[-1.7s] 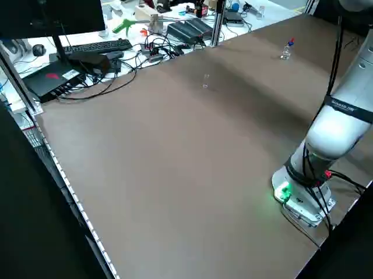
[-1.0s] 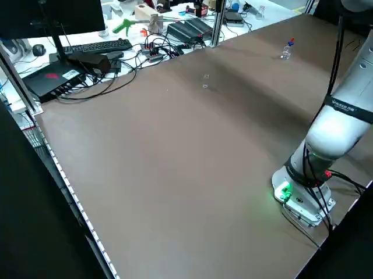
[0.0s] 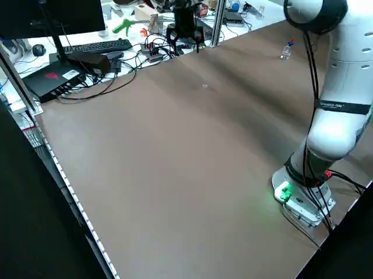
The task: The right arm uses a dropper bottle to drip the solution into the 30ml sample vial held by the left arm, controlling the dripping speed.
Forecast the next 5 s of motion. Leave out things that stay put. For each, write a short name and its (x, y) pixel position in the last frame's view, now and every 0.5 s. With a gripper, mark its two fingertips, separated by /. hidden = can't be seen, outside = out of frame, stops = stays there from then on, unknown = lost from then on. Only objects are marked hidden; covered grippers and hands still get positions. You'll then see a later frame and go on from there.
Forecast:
left gripper: (177, 55)/(198, 52) (177, 59)/(195, 60) (177, 63)/(192, 67) (183, 67)/(196, 74) (191, 71)/(204, 78) (197, 74)/(211, 81) (198, 76)/(211, 84) stops
right gripper: outside outside outside (297, 16)/(310, 22) (295, 20)/(308, 26) (292, 26)/(304, 32) (290, 30)/(302, 36) (288, 34)/(300, 40) (288, 36)/(299, 41) stops

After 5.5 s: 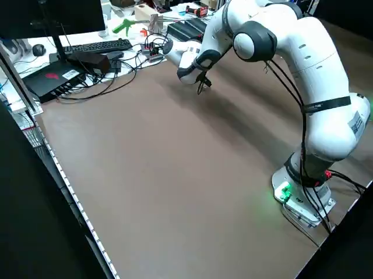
clear glass sample vial: (206, 81) (206, 81) (206, 81) (208, 78) (212, 74) (228, 63) (243, 52) (252, 49) (261, 45) (267, 43) (268, 43)
left gripper: (199, 79)/(210, 87) (201, 80)/(210, 86) (202, 80)/(209, 85) (204, 76)/(211, 80) (209, 69)/(216, 73) (224, 60)/(231, 64) (240, 50)/(246, 55) (248, 47)/(254, 52) (257, 45)/(263, 49) (263, 43)/(269, 47) (265, 44)/(271, 48)
right gripper: (290, 38)/(295, 41) (291, 38)/(295, 41) (291, 38)/(294, 41) (291, 37)/(295, 39) (292, 35)/(296, 37) (295, 28)/(298, 30) (297, 21)/(301, 23) (295, 18)/(299, 21) (294, 16)/(297, 18) (291, 15)/(294, 17) (286, 18)/(289, 20)

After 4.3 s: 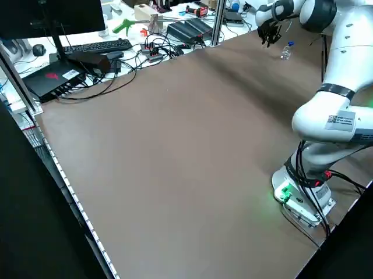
right gripper: (293, 14)/(296, 16) (288, 17)/(291, 19) (283, 20)/(286, 22) (278, 22)/(281, 24) (277, 23)/(280, 25) stops

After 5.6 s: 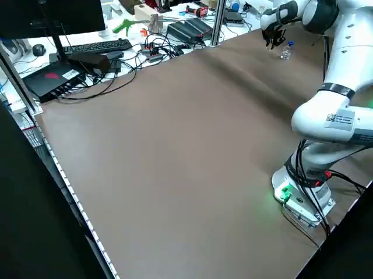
clear glass sample vial: (270, 45) (267, 44) (262, 45) (250, 49) (237, 52) (226, 56) (215, 59) (212, 63) (213, 67) (214, 69) (214, 70)
left gripper: (267, 45)/(272, 49) (263, 45)/(269, 49) (259, 45)/(264, 49) (246, 48)/(251, 52) (234, 51)/(239, 55) (222, 54)/(227, 58) (211, 57)/(216, 61) (208, 61)/(214, 65) (210, 65)/(216, 69) (210, 68)/(217, 72) (209, 68)/(217, 73)
right gripper: (276, 24)/(279, 26) (279, 20)/(283, 22) (283, 16)/(286, 19) (288, 16)/(292, 18) (294, 16)/(298, 18) (296, 19)/(299, 21) (296, 23)/(299, 26) (295, 28)/(298, 31) (293, 34)/(296, 36) (291, 37)/(296, 40) (290, 36)/(297, 40)

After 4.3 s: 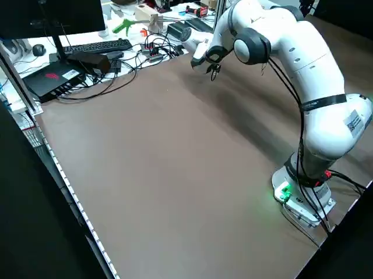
left gripper: (211, 67)/(217, 71) (210, 68)/(217, 72) (209, 68)/(217, 73) (207, 66)/(217, 71) (200, 56)/(215, 57) (195, 45)/(214, 44) (202, 34)/(220, 32) (209, 23)/(226, 21) (208, 22)/(226, 19) stops

